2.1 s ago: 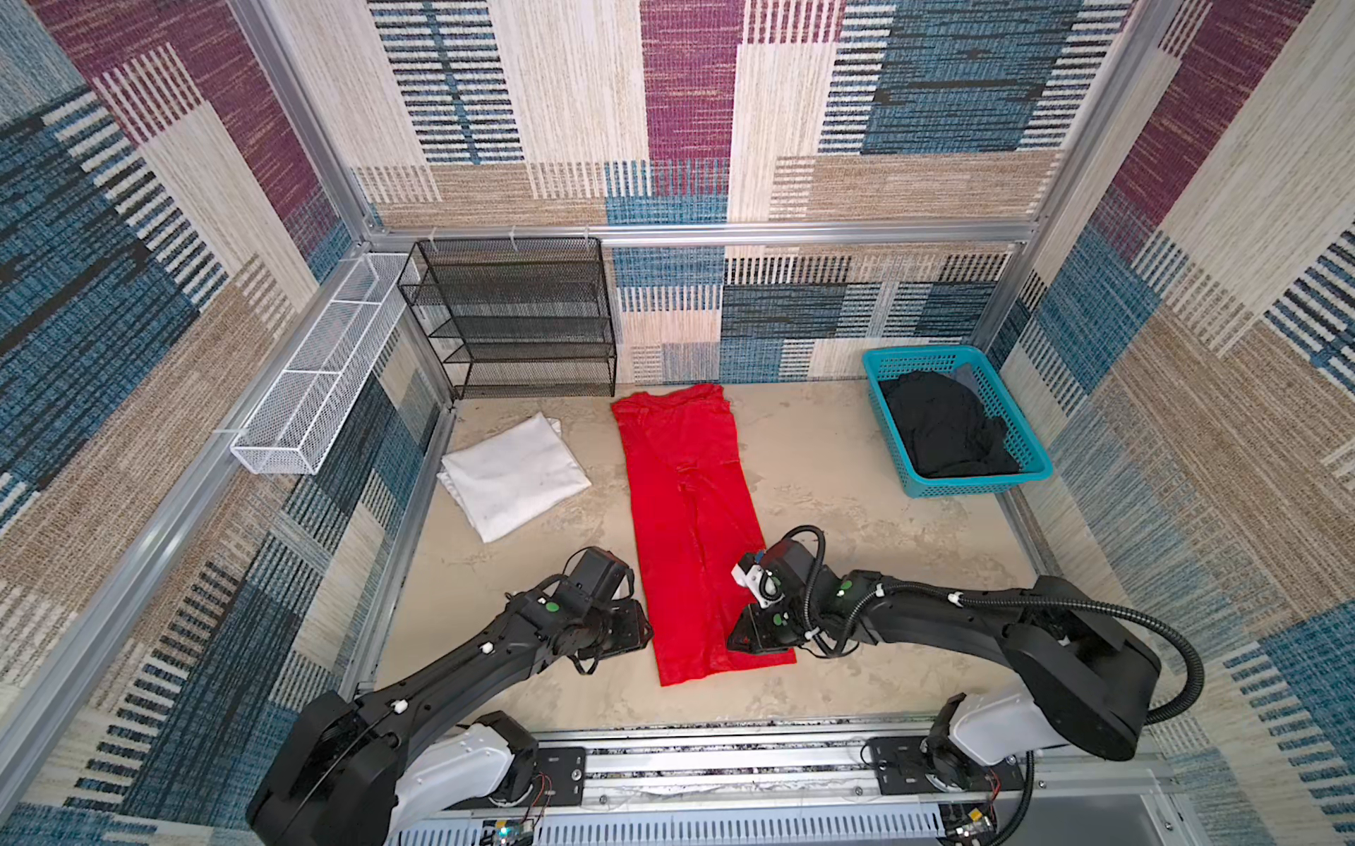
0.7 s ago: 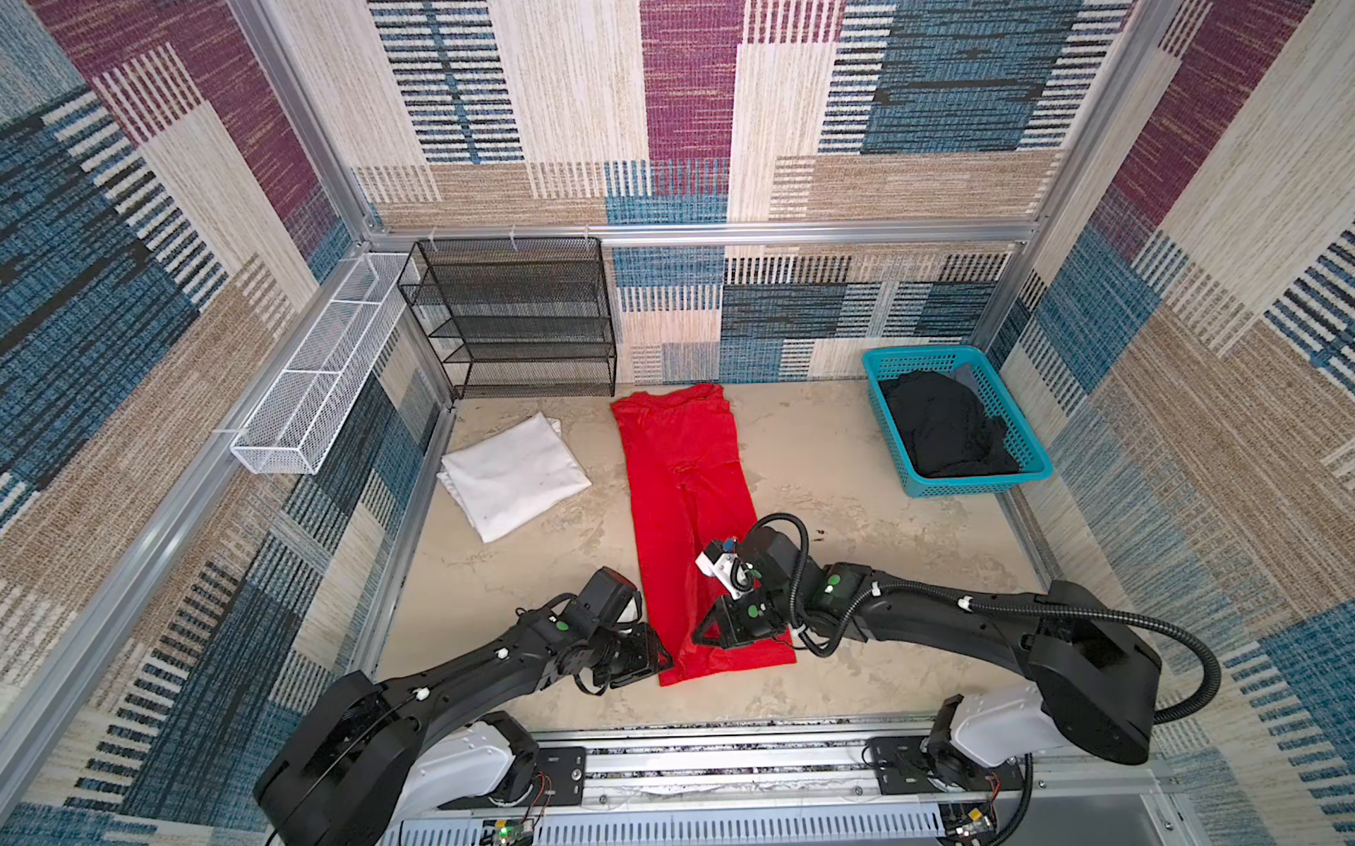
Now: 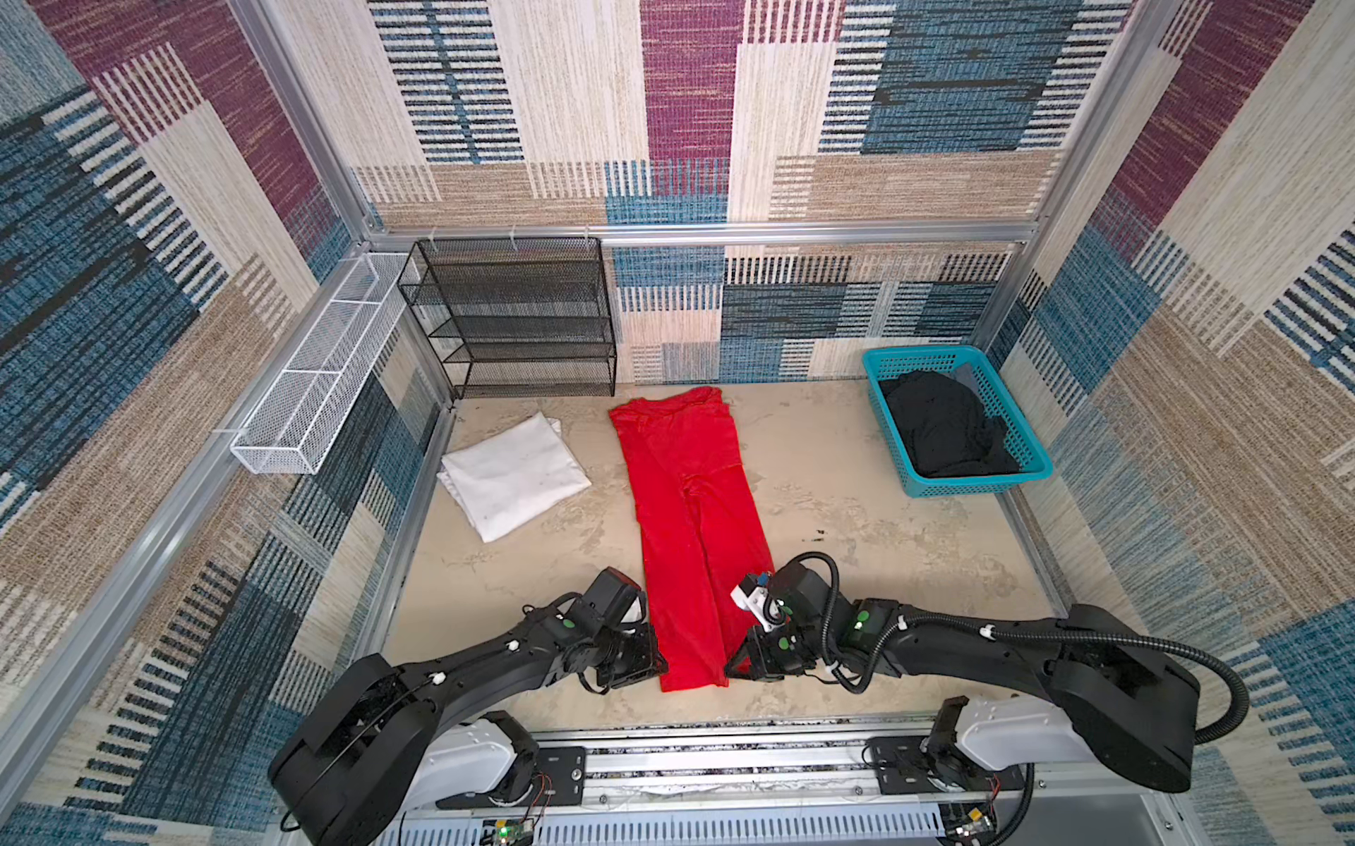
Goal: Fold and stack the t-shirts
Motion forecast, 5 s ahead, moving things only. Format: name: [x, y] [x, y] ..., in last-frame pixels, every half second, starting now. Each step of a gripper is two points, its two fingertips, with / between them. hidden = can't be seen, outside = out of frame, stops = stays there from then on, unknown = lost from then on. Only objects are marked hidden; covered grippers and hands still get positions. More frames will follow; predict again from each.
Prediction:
red t-shirt: [699, 544] [699, 546] [699, 546] [700, 547] [701, 548] [701, 550] [702, 545] [696, 519] [694, 501] stops
left gripper: [667, 662]/[663, 673] [639, 685]/[637, 696] [646, 683]/[643, 694] [653, 681]/[649, 691] [658, 679]/[654, 689] [657, 679]/[655, 687] [657, 663]/[655, 670] [651, 627]/[649, 633] [654, 545]/[652, 554] [654, 500]/[652, 509] [653, 497]/[651, 506]
right gripper: [724, 668]/[730, 677] [728, 670]/[735, 679] [746, 665]/[753, 674] [765, 660]/[771, 670] [780, 657]/[786, 667] [782, 659]/[788, 667] [776, 633]/[780, 639] [771, 592]/[776, 598] [767, 533]/[772, 539] [752, 489]/[756, 496] [741, 483]/[748, 491]

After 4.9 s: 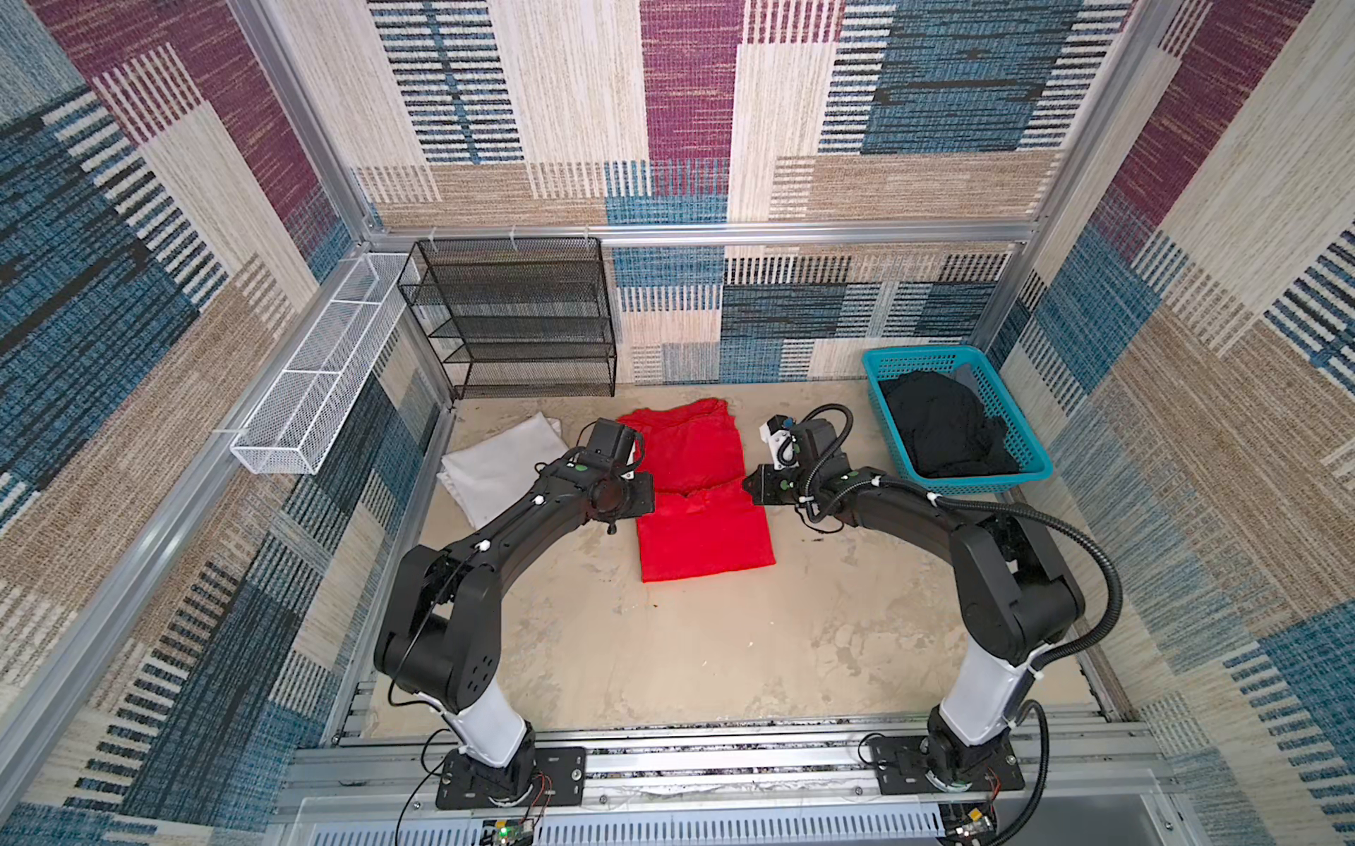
left gripper: [654, 497]/[652, 505] [650, 497]/[648, 508] [661, 503]/[656, 516] [665, 497]/[661, 510] [669, 499]/[664, 511] [672, 502]/[667, 513] [677, 508]/[670, 518] [683, 529]/[677, 539] [686, 551]/[680, 561] [676, 575]/[672, 583] [677, 584]/[673, 591]
right gripper: [743, 482]/[749, 491] [735, 484]/[741, 493] [743, 501]/[752, 512] [711, 480]/[720, 489] [720, 488]/[727, 497] [728, 497]/[735, 505] [736, 508]/[742, 516] [741, 529]/[747, 537] [750, 549]/[756, 558] [769, 564]/[775, 572] [773, 565]/[779, 574]

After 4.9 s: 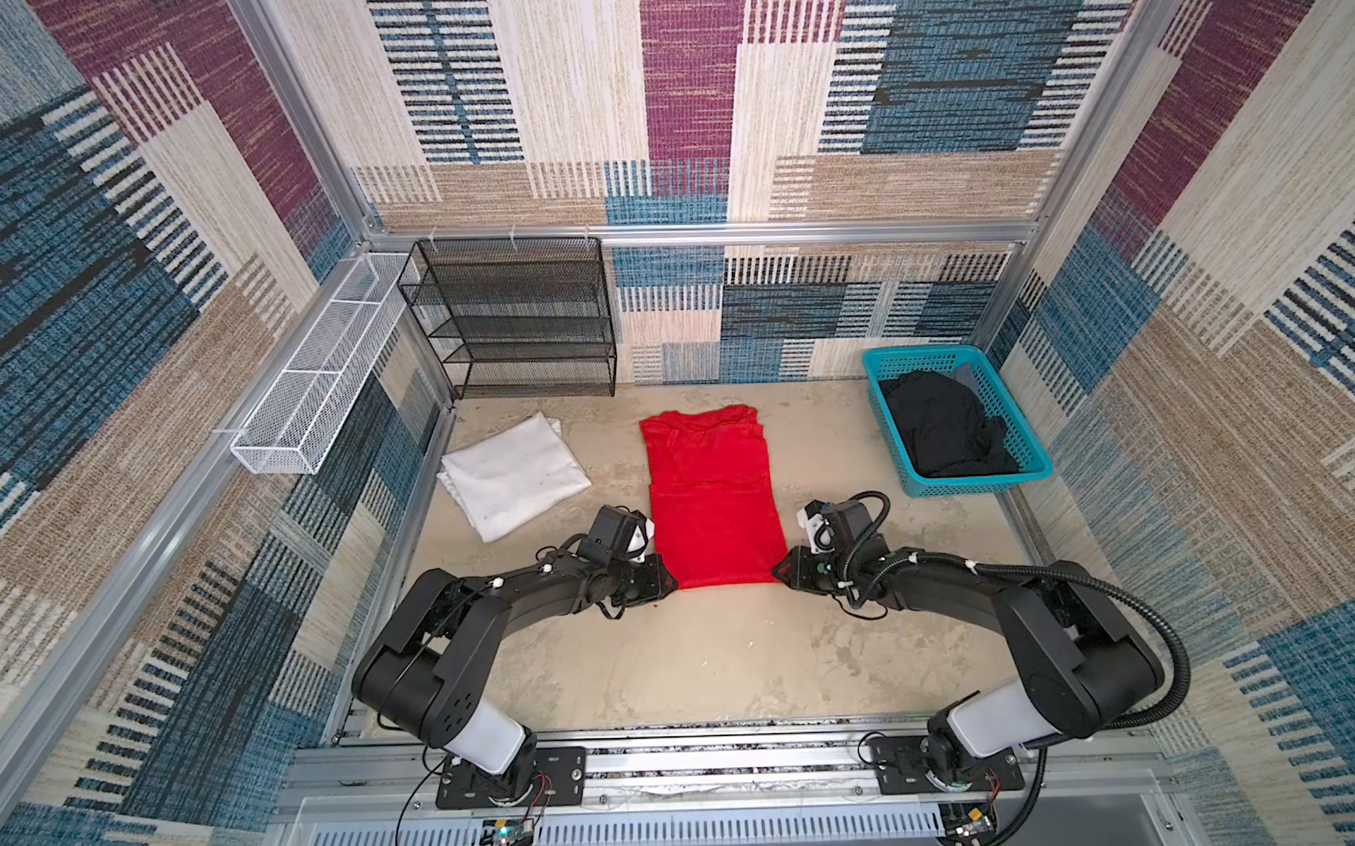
right gripper: [771, 569]/[777, 577] [756, 561]/[762, 571] [727, 576]/[734, 583] [725, 582]/[731, 590] [714, 572]/[720, 581] [709, 569]/[715, 577] [697, 580]/[703, 588] [711, 579]/[717, 588] [731, 576]/[737, 585] [748, 563]/[761, 577] [774, 579]/[783, 591]

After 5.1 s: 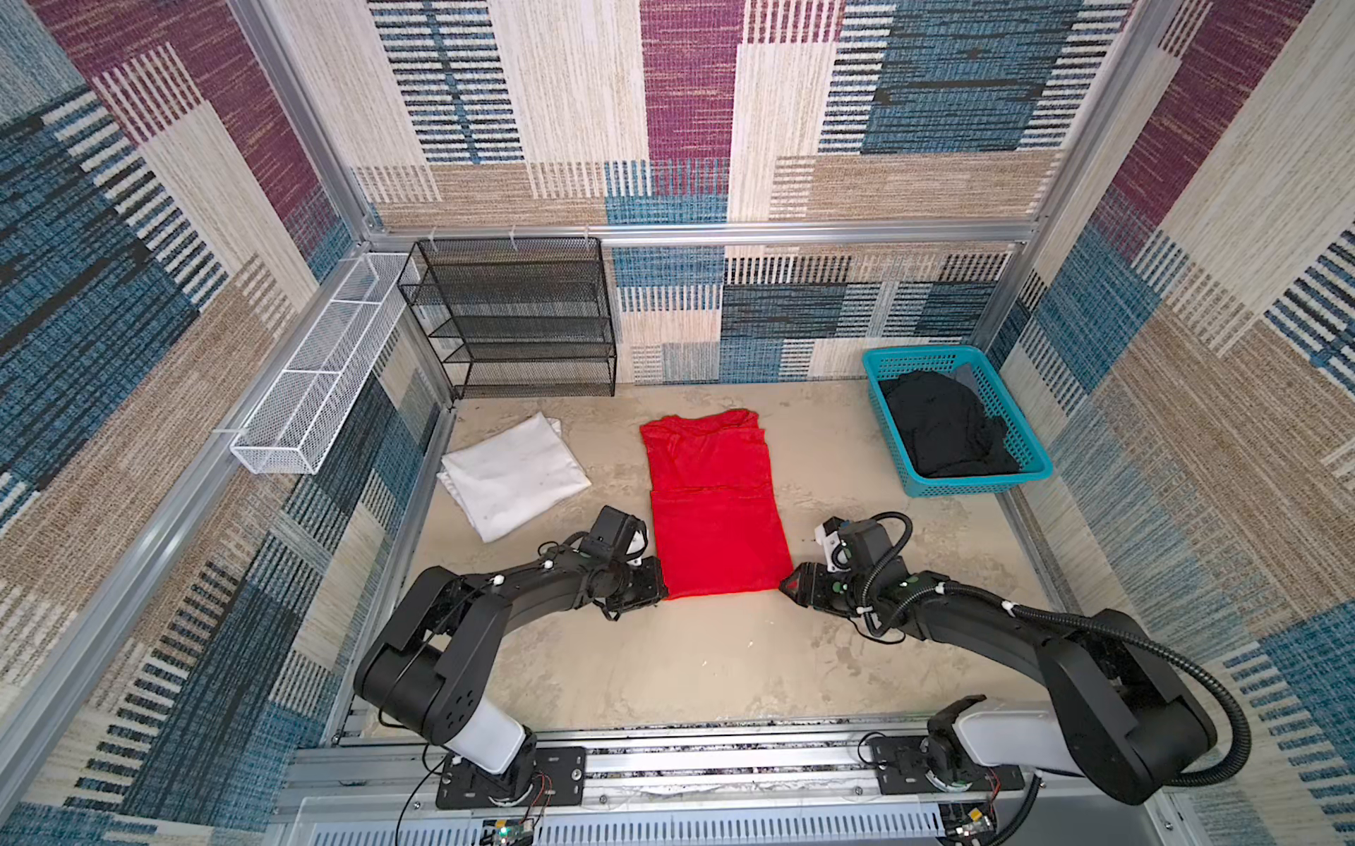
red t-shirt: [714, 505] [711, 509] [711, 523] [712, 537] [709, 531] [708, 526] stops
left gripper: [667, 588]/[663, 596] [664, 595]/[660, 602] [661, 607]/[658, 613] [658, 602]/[656, 608] [657, 559]/[654, 565] [653, 518]/[650, 524] [651, 479]/[646, 485] stops
right gripper: [779, 584]/[788, 594] [783, 586]/[789, 594] [789, 590]/[792, 596] [793, 574]/[795, 580] [786, 531]/[789, 537] [772, 495]/[776, 501] [758, 461]/[763, 467] [748, 455]/[754, 462] [739, 456]/[746, 464] [730, 457]/[739, 465] [741, 466]/[748, 474]

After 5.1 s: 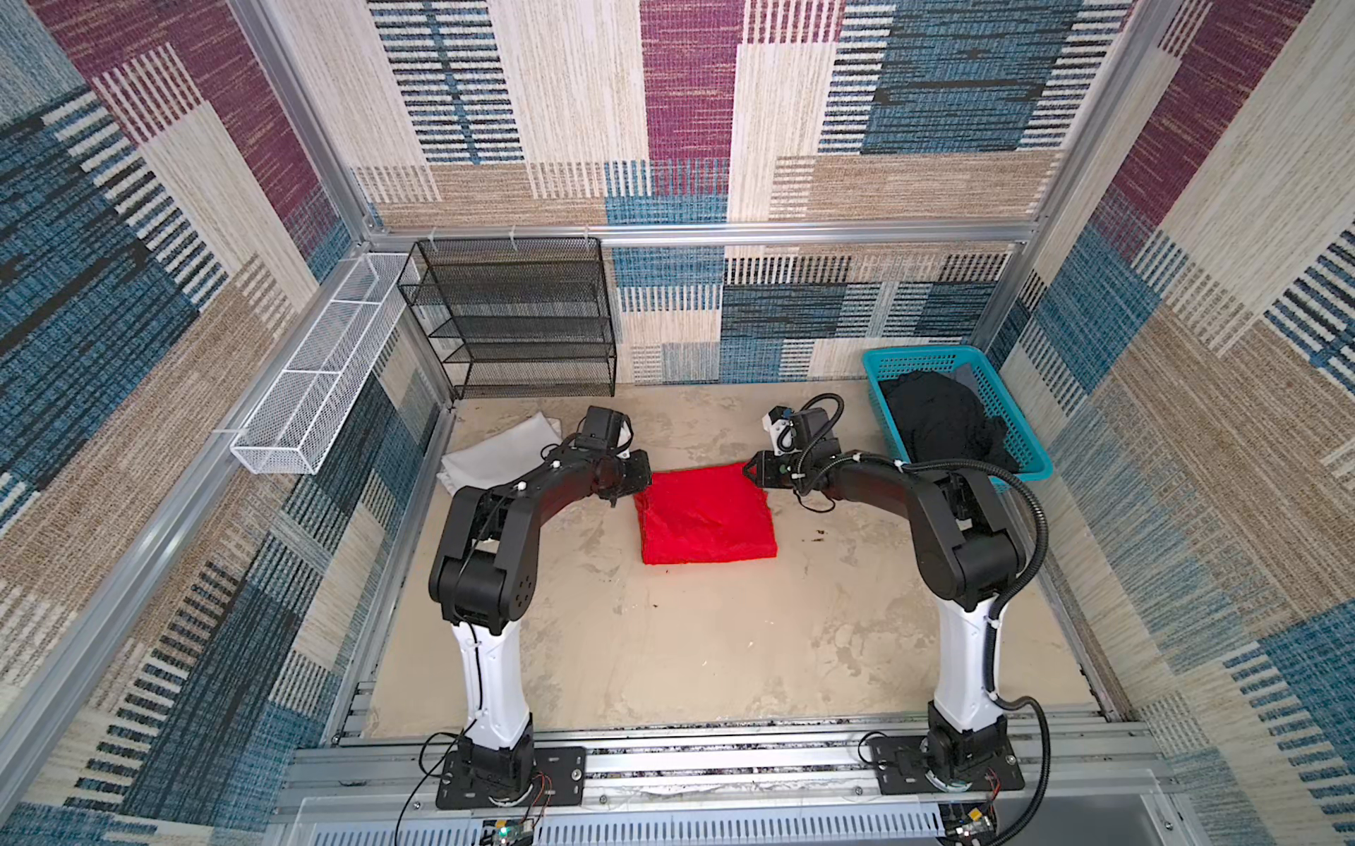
left gripper: [650, 476]/[646, 486] [653, 465]/[649, 474] [655, 459]/[651, 467] [656, 457]/[652, 465] [656, 456]/[652, 465] [656, 454]/[652, 462] [666, 449]/[661, 458] [676, 444]/[670, 454] [683, 442]/[677, 453] [678, 453]/[672, 464] [673, 463]/[667, 475]

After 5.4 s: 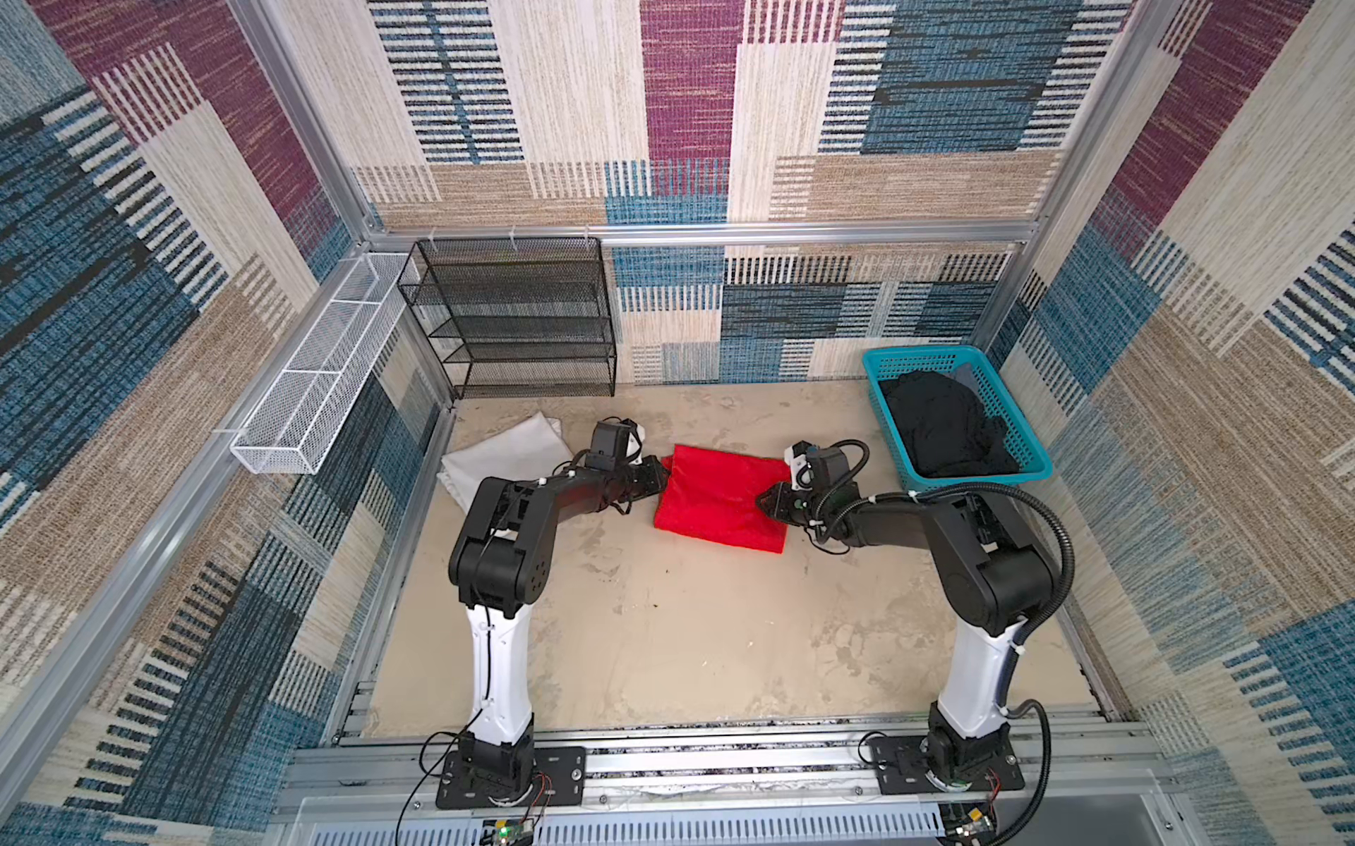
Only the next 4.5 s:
left gripper: [669, 472]/[663, 484] [683, 468]/[675, 480] [687, 489]/[678, 499] [685, 511]/[678, 520] [694, 525]/[688, 534] [710, 518]/[704, 527] [711, 542]/[705, 550] [700, 540]/[691, 549] [686, 553]/[680, 562] [688, 525]/[680, 533]
right gripper: [756, 499]/[762, 508] [757, 496]/[766, 506] [764, 507]/[772, 515] [747, 515]/[756, 523] [720, 523]/[728, 531] [740, 519]/[748, 527] [750, 528]/[757, 536] [741, 530]/[749, 539] [730, 545]/[738, 553] [726, 508]/[735, 516]

